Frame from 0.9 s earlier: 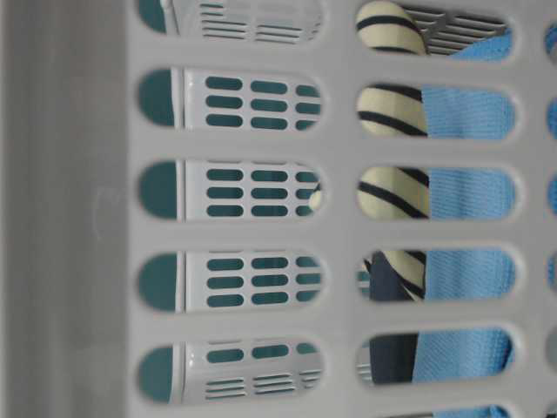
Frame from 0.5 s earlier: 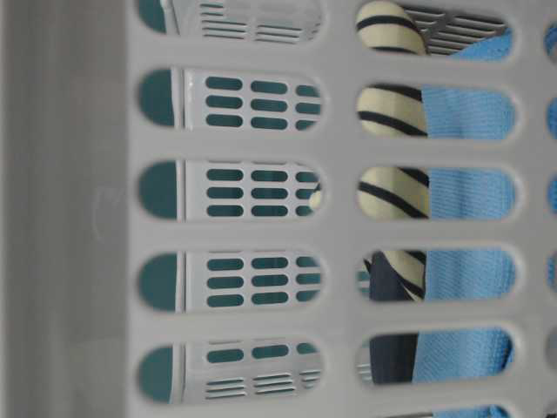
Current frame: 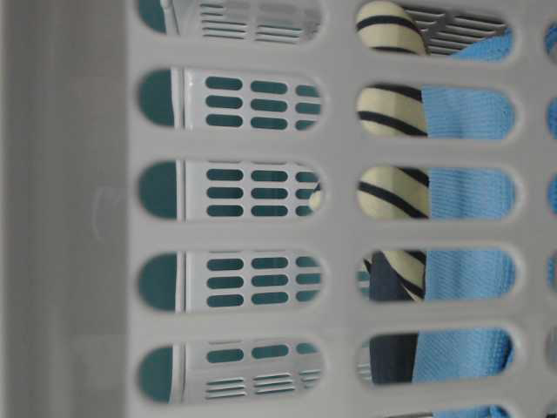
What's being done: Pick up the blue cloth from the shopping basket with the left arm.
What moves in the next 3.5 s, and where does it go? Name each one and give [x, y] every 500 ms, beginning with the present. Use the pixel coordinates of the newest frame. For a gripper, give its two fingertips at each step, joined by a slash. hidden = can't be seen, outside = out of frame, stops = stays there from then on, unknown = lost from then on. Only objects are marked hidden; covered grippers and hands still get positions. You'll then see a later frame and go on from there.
gripper: outside [352, 248]/[335, 239] [464, 251]/[447, 239] outside outside outside outside outside

